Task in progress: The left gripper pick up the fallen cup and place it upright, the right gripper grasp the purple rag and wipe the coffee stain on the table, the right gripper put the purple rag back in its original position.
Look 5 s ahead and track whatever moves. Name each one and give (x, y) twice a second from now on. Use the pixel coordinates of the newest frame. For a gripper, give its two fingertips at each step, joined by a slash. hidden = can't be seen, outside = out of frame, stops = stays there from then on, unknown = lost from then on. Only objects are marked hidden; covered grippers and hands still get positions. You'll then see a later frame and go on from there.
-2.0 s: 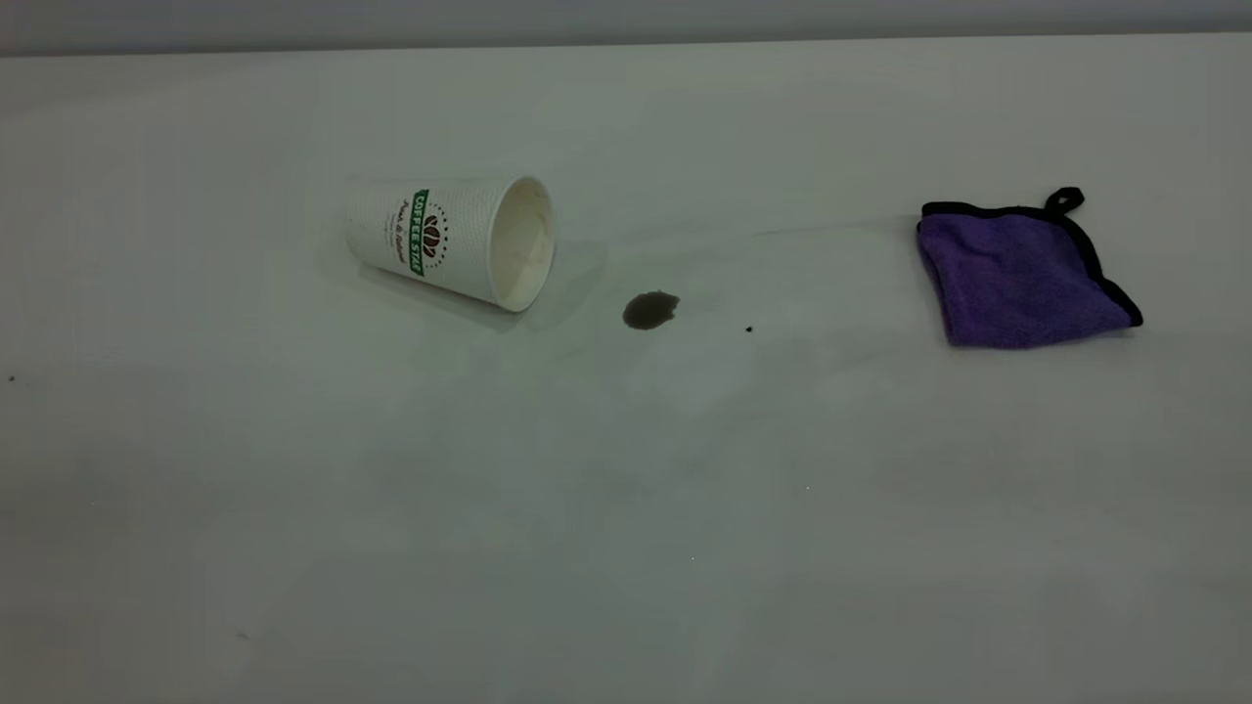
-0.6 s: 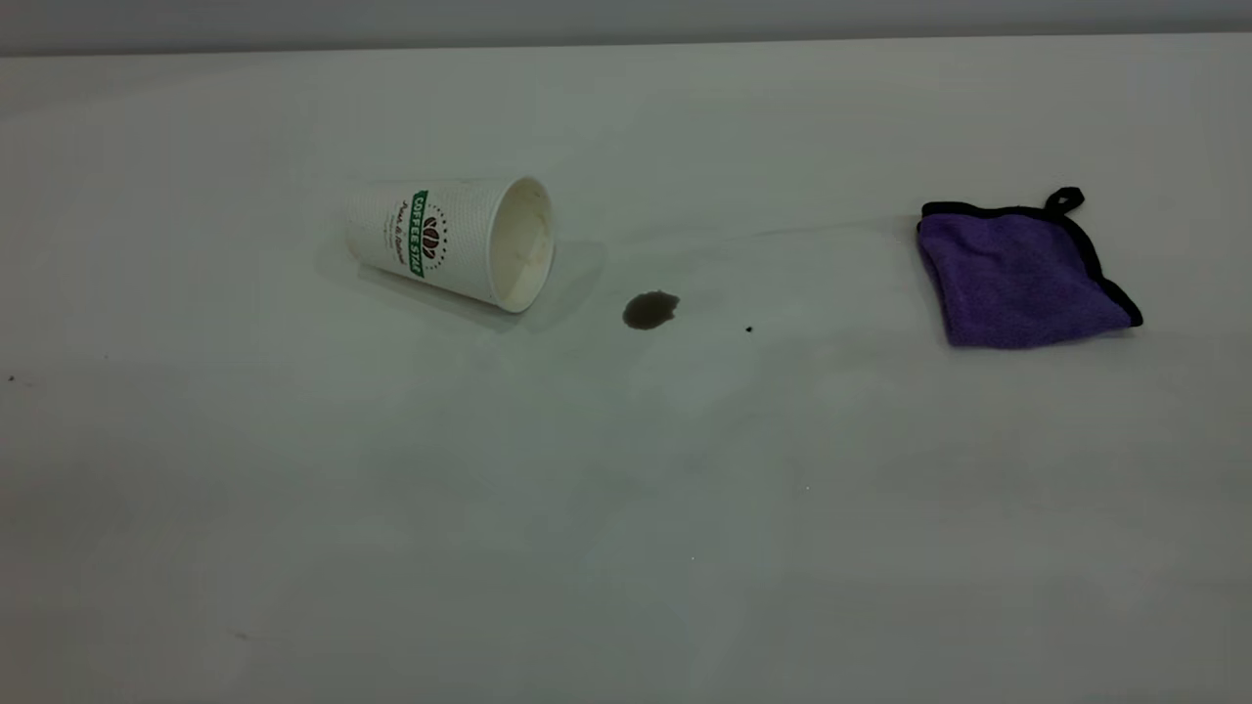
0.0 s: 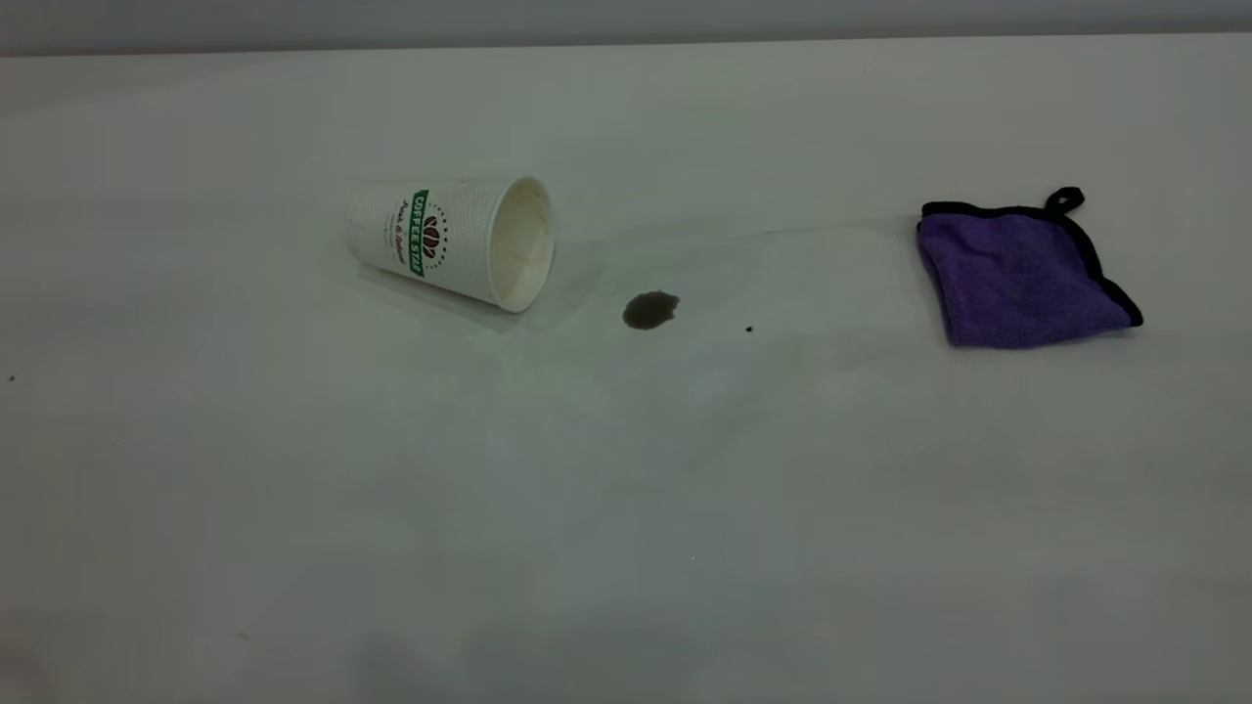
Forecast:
white paper coffee cup: (454, 241) (454, 241) (454, 241) (454, 241) (454, 241) (412, 200) (421, 70) (431, 94) (447, 147) stops
robot's left gripper: outside outside (235, 6)/(352, 85) (463, 138)/(544, 207) (446, 173)/(511, 242) (394, 135)/(398, 141) outside (378, 59)/(379, 59) (398, 144)/(414, 145) outside outside

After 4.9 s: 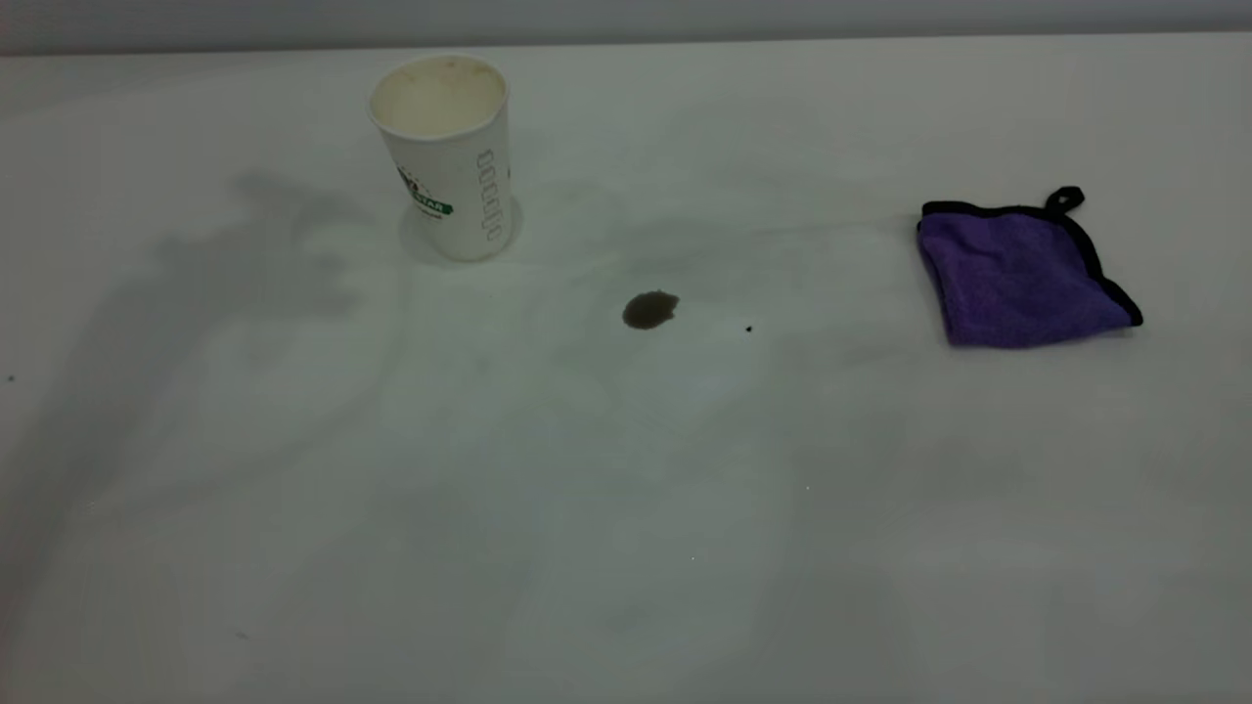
robot's right gripper: outside outside outside outside outside outside outside outside outside outside (1177, 145)/outside

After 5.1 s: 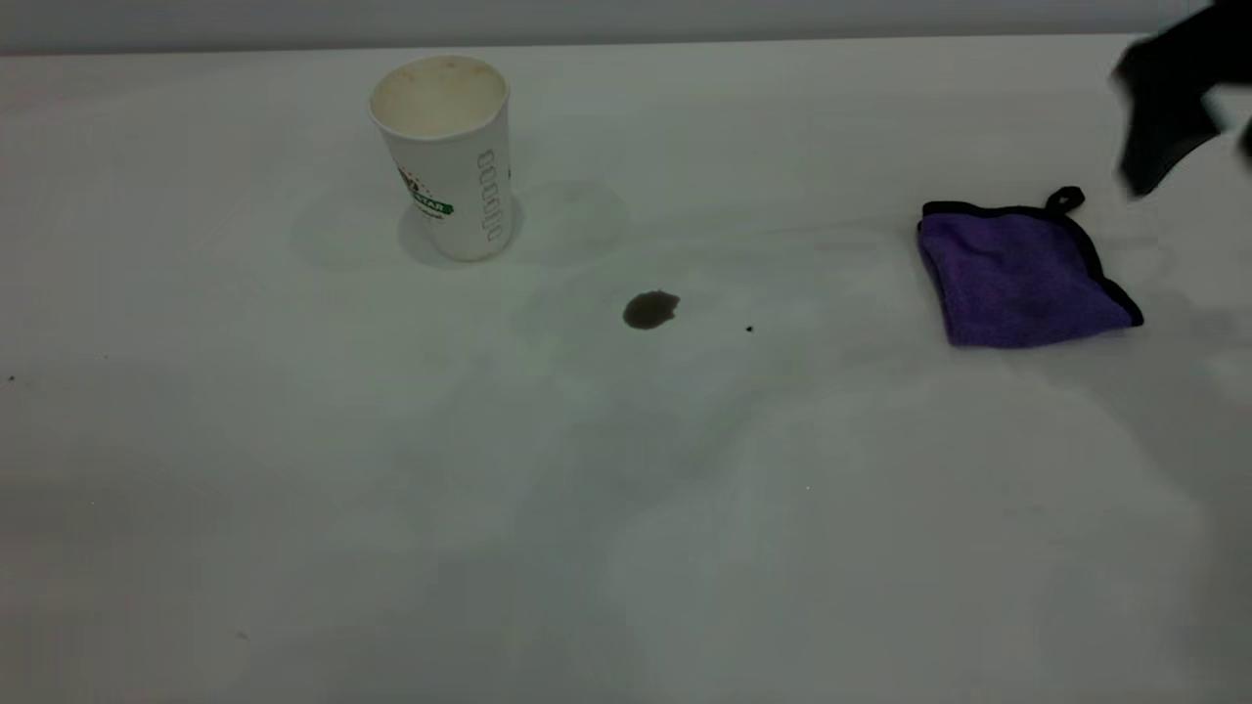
purple rag with black trim: (1021, 274) (997, 274) (974, 274) (910, 285) (685, 340) (630, 323) (824, 255) (1038, 241) (1070, 248) stops
robot's right gripper: (1137, 172)/outside (1036, 235)/(1131, 216) (1005, 278)/(1076, 260) (912, 252)/(919, 251) (661, 262)/(668, 259) (607, 338)/(614, 335) (843, 250)/(850, 249) (1066, 242)/(1101, 242) outside outside outside

